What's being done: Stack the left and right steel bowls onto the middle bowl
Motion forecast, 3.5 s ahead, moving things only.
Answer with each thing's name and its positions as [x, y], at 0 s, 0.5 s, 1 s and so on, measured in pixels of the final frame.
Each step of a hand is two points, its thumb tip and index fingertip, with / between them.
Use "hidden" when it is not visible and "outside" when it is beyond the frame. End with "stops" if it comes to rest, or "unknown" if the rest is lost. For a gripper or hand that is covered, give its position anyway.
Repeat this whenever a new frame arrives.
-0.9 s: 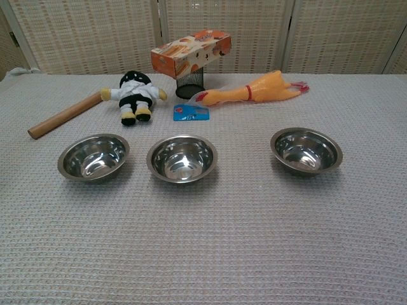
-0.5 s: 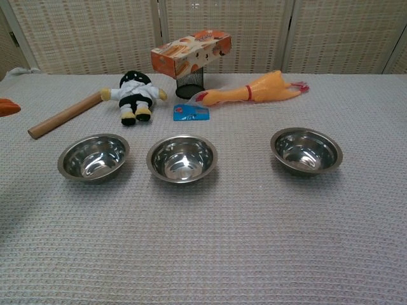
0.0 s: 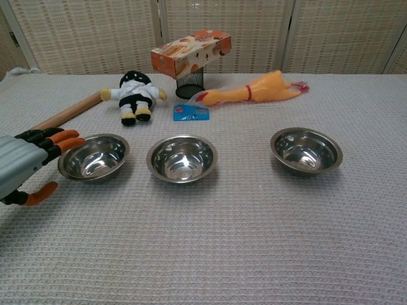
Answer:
steel bowl: [94, 159] [102, 152] [147, 129] [178, 152] [183, 159] stops
steel bowl: [307, 152] [307, 152] [307, 152] [307, 152] [307, 152] [307, 152] [273, 138] [213, 123]
left robot hand: [57, 184]/[85, 141] [79, 170]/[86, 158] [125, 146]/[128, 141] [152, 167]/[180, 129] [39, 169]/[74, 112] outside outside outside
right robot hand: outside outside outside outside [378, 178]/[351, 140] [319, 177]/[307, 157] [284, 162]/[285, 155] [226, 152]/[228, 146]

